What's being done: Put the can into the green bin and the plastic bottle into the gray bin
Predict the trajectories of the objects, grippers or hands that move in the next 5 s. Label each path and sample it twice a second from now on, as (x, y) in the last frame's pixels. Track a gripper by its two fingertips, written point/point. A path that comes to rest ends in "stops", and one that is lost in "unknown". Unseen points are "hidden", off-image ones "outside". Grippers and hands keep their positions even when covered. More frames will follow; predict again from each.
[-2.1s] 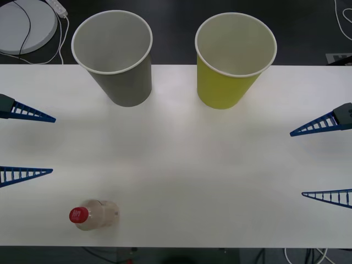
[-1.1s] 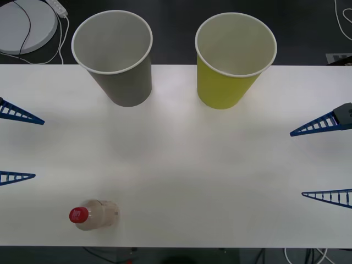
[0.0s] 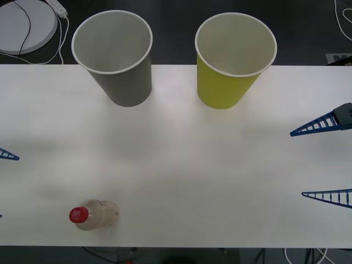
robot's left gripper: (1, 214)/(18, 161) outside/(14, 174) (9, 247)/(20, 194) (14, 258)/(21, 206) (34, 258)/(35, 209) (51, 254)/(51, 207) (67, 250)/(64, 204) (78, 246)/(74, 201) (88, 240)/(82, 196) (100, 235)/(93, 192) (107, 233)/(101, 190)

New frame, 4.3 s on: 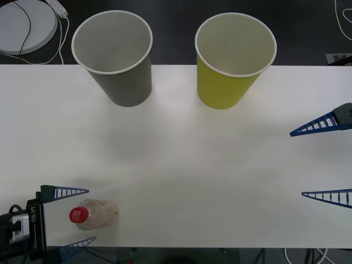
plastic bottle with red cap: (96, 215) (96, 215) (96, 215) (96, 215) (96, 214) (92, 211) (83, 202) (69, 187) (54, 172) (40, 159) (26, 148)
robot's left gripper: (96, 237)/(90, 193) (106, 233)/(99, 191) (110, 234)/(104, 191) (111, 228)/(106, 197) (109, 217)/(108, 207) (110, 214)/(108, 203) (101, 209)/(99, 198) (92, 188)/(88, 178) (73, 167)/(68, 158) (61, 154)/(56, 146) (45, 138)/(39, 131)

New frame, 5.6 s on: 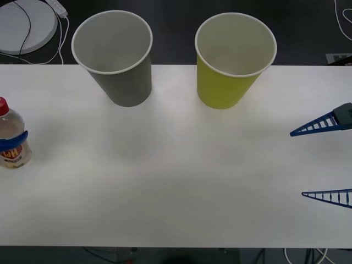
plastic bottle with red cap: (10, 136) (4, 132) hidden hidden hidden hidden hidden (1, 44) (5, 41) (11, 35) (18, 30)
robot's left gripper: (28, 129)/(22, 122) (20, 122)/(14, 114) (6, 117)/(1, 109) outside outside outside outside (5, 64)/(1, 55) (9, 54)/(5, 46) (22, 42)/(18, 34) (39, 33)/(35, 25)

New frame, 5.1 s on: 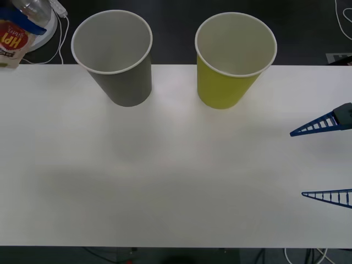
plastic bottle with red cap: (19, 28) (33, 21) (45, 14) (62, 11) (82, 9) (98, 13) (113, 30) (120, 41) (127, 52) (123, 54) (115, 59)
robot's left gripper: (44, 30)/(41, 23) (61, 19)/(58, 11) (73, 5)/outside (90, 1)/outside outside outside (127, 6)/outside (127, 8)/outside (126, 9)/outside (106, 17)/outside (89, 37)/(79, 8)

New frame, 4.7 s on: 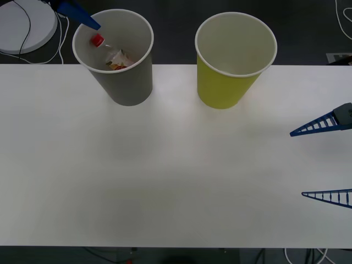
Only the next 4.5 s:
robot's left gripper: (98, 26)/outside (84, 46)/(74, 17) (79, 68)/(72, 39) (72, 89)/(69, 57) (65, 109)/(66, 74) (67, 125)/(70, 87) (79, 139)/(80, 98) (77, 153)/(80, 109) (66, 165)/(70, 119) (57, 173)/(62, 125)

